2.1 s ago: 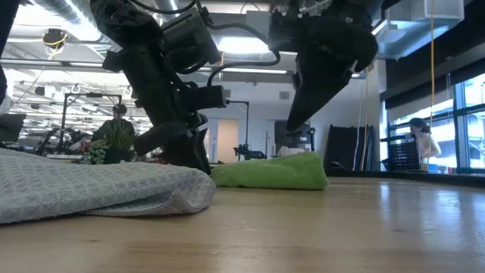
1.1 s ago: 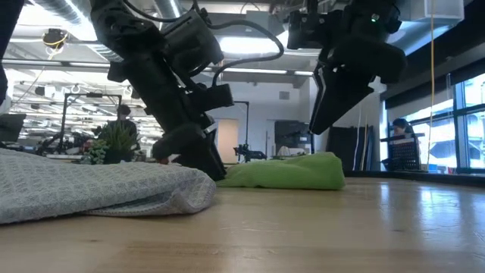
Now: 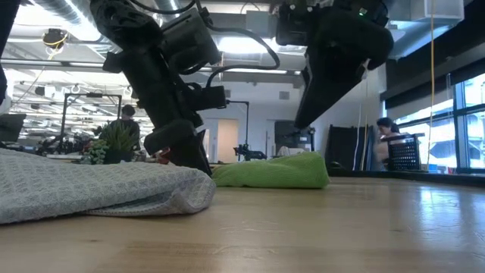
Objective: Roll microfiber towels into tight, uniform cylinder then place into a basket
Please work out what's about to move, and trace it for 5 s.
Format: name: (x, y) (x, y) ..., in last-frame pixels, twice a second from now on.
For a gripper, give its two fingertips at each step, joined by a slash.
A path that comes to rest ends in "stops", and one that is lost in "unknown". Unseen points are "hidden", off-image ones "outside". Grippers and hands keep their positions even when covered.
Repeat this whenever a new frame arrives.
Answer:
robot's left gripper: (199, 187)/(197, 192) (199, 187)/(197, 192) (199, 187)/(197, 193) (199, 187)/(197, 193) (199, 187)/(197, 193) (209, 180)/(209, 185) (215, 176)/(216, 181) (216, 175)/(217, 181) (217, 175)/(218, 180) (214, 171)/(215, 177) (189, 115)/(187, 115)
robot's right gripper: (298, 125)/(296, 126) (281, 129)/(276, 126) (268, 160)/(270, 153) (263, 177)/(266, 174) (264, 186)/(267, 186) (267, 188)/(268, 188) (267, 188)/(267, 188) (266, 187)/(266, 188) stops

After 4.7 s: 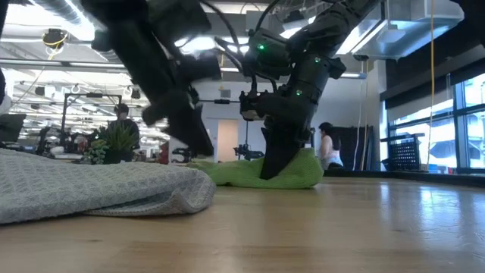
green microfiber towel: (259, 171) (264, 170) (336, 156) (408, 142) (480, 128) hidden hidden hidden hidden hidden hidden
robot's left gripper: (211, 150)/(211, 154) (170, 98)/(166, 95) (152, 69)/(146, 63) (146, 63)/(138, 57) (144, 62)/(137, 56) (149, 61)/(143, 56) (149, 61)/(143, 56) (149, 61)/(143, 56) (149, 61)/(143, 56) (149, 61)/(143, 56) (131, 69)/(123, 60)
robot's right gripper: (267, 188)/(267, 188) (268, 177)/(269, 178) (302, 119)/(303, 120) (409, 85)/(410, 86) outside outside outside outside outside outside (479, 28)/outside

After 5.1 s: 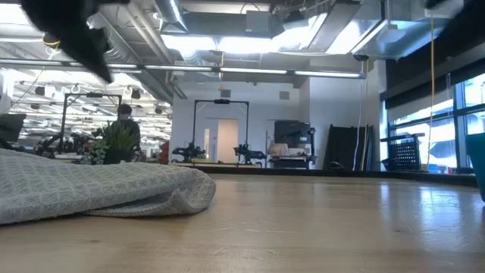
gray waffle-weave towel: (95, 188) (95, 188) (95, 188) (95, 188) (95, 188) (95, 188) (95, 188) (95, 188) (95, 188) (98, 171) (102, 160)
robot's left gripper: (111, 79)/(104, 69) (67, 105)/(67, 97) (71, 146)/(69, 140) (76, 156)/(70, 148) (76, 170)/(69, 162) (75, 166)/(66, 153) (68, 166)/(59, 151) (68, 170)/(58, 157) (58, 168)/(55, 166) (92, 116)/(92, 115) (97, 59)/(97, 59)
robot's right gripper: (430, 9)/(442, 37) (322, 46)/(339, 63) (268, 8)/(279, 37) (271, 8)/(279, 37) (264, 18)/(274, 44) (264, 19)/(274, 44) (266, 35)/(276, 57) (267, 37)/(276, 57) (267, 37)/(276, 57) (267, 37)/(276, 57) (232, 61)/(245, 71)

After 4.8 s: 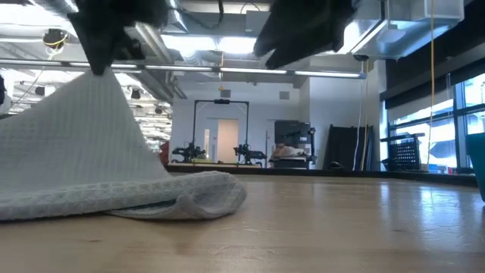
gray waffle-weave towel: (100, 161) (105, 160) (115, 157) (120, 155) (120, 155) (121, 158) (136, 156) (144, 160) (146, 165) (147, 164) (148, 158)
robot's left gripper: (98, 75)/(98, 75) (104, 64)/(104, 64) (135, 79)/(135, 79) (140, 80)/(140, 80) (140, 80)/(140, 80) (135, 87)/(135, 87) (133, 113)/(133, 113) (143, 132)/(143, 132) (141, 140)/(141, 140) (147, 131)/(148, 132) (173, 92)/(174, 92)
robot's right gripper: (255, 51)/(267, 64) (213, 72)/(222, 85) (227, 143)/(220, 145) (206, 200)/(202, 187) (195, 198)/(195, 196) (217, 163)/(217, 162) (250, 85)/(250, 85) (274, 85)/(274, 85) (273, 85)/(273, 85) (272, 84)/(272, 84) (267, 86)/(267, 86)

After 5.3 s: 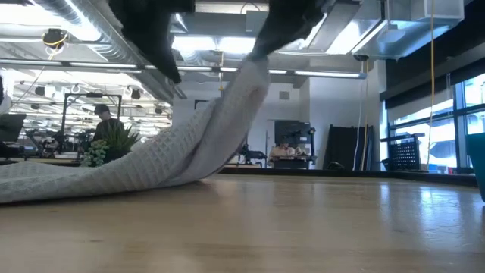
robot's left gripper: (176, 82)/(175, 79) (213, 53)/(213, 48) (226, 61)/(226, 55) (229, 58)/(228, 53) (229, 73)/(227, 68) (237, 85)/(237, 80) (233, 109)/(233, 106) (174, 163)/(167, 165) (155, 158)/(151, 163) (142, 105)/(136, 105) (56, 132)/(34, 134)
robot's right gripper: (252, 57)/(252, 57) (246, 44)/(247, 44) (245, 43)/(246, 43) (245, 43)/(245, 43) (243, 46)/(244, 46) (243, 46)/(243, 46) (243, 46)/(243, 46) (245, 47)/(245, 48) stops

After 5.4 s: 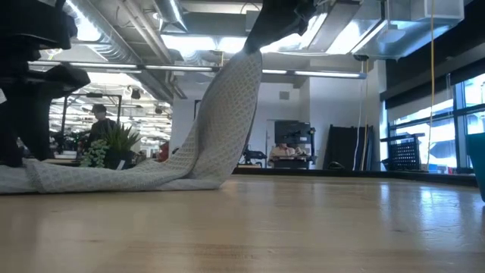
gray waffle-weave towel: (158, 150) (158, 150) (158, 150) (155, 150) (138, 145) (137, 126) (175, 109) (206, 103) (203, 117) (203, 125) (211, 123)
robot's left gripper: (45, 157)/(21, 162) (51, 157)/(29, 162) (44, 170)/(21, 177) (38, 174)/(30, 176) (71, 105)/(71, 105) (123, 22)/(123, 22) (138, 10)/(138, 10) outside (138, 23)/(138, 23) (105, 34)/(105, 34) outside
robot's right gripper: (246, 49)/(247, 49) (246, 49)/(247, 49) (246, 49)/(246, 49) (246, 49)/(246, 49) (246, 49)/(247, 49) (248, 39)/(248, 39) (261, 18)/(261, 18) outside (298, 33)/(298, 33) (340, 18)/(340, 18) (317, 1)/(317, 2)

